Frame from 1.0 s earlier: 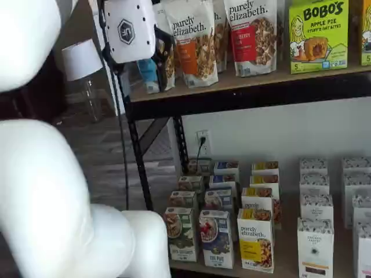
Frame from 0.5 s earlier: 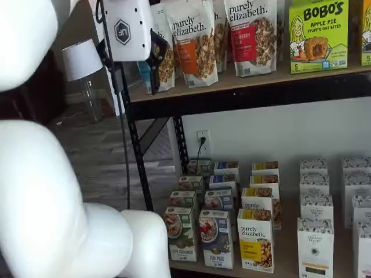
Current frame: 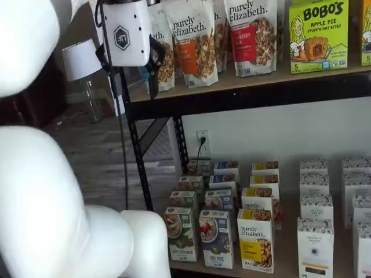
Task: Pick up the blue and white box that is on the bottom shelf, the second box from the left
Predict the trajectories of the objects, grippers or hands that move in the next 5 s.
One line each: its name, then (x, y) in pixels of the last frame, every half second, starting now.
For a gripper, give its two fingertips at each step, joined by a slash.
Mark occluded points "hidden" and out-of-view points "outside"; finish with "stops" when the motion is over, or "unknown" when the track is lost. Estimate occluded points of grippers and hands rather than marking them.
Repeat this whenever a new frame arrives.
gripper: (118, 92)/(152, 93) (123, 108)/(155, 109) (134, 117)/(165, 119) (139, 126)/(169, 128) (141, 139)/(170, 141) (141, 152)/(168, 153) (149, 164)/(175, 166) (163, 175)/(188, 176) (168, 183)/(193, 183) (172, 190)/(196, 190) (173, 192)/(197, 193)

